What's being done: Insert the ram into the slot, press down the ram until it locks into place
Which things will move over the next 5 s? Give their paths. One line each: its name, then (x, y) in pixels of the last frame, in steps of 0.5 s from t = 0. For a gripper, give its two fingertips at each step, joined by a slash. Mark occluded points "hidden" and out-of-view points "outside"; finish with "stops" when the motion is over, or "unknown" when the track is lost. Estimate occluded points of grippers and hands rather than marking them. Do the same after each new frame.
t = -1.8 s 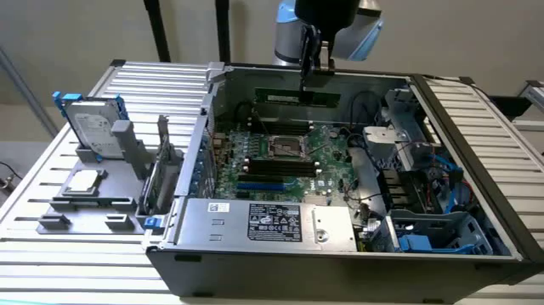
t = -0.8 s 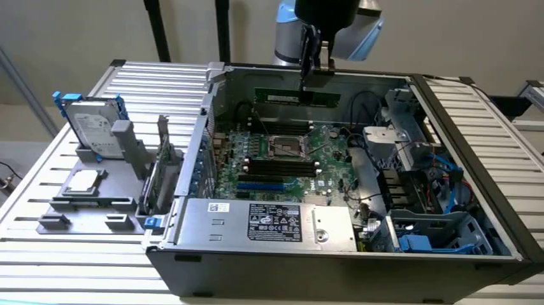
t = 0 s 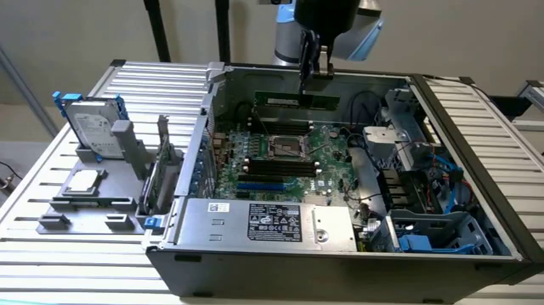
green RAM stick: (297, 101) (296, 106) (294, 110) (293, 114) (291, 119) (289, 123) (286, 127) (284, 131) (283, 134) (283, 138) (283, 142)
black robot gripper: (300, 98)/(300, 95) (299, 103)/(299, 100) (298, 108)/(298, 104) (297, 112)/(297, 108) (295, 116)/(295, 113) (292, 120)/(292, 117) (290, 125)/(290, 121) (288, 129)/(288, 125) (287, 133)/(287, 129) (288, 136)/(288, 133) (288, 140)/(288, 137)

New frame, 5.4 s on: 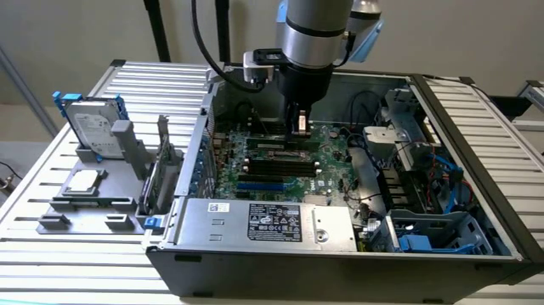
green RAM stick: (283, 145) (283, 149) (283, 152) (282, 156) (282, 158) (283, 159) stops
black robot gripper: (288, 143)/(288, 140) (288, 147)/(288, 144) (288, 151)/(288, 148) (287, 155)/(287, 152) (287, 157)/(287, 154) (288, 158)/(288, 155) stops

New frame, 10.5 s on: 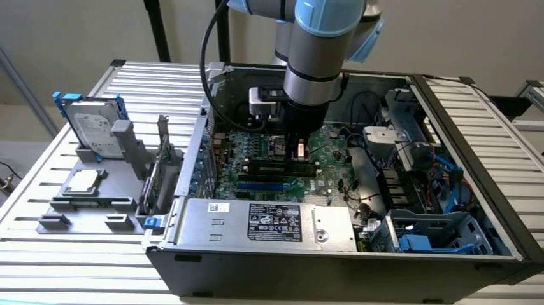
black robot gripper: (288, 169)/(288, 161) (289, 168)/(289, 157) (289, 165)/(289, 153) (287, 159)/(287, 148) (286, 155)/(286, 149) (286, 154)/(286, 151) (286, 154)/(286, 151) (286, 155)/(286, 152) (286, 157)/(286, 154) stops

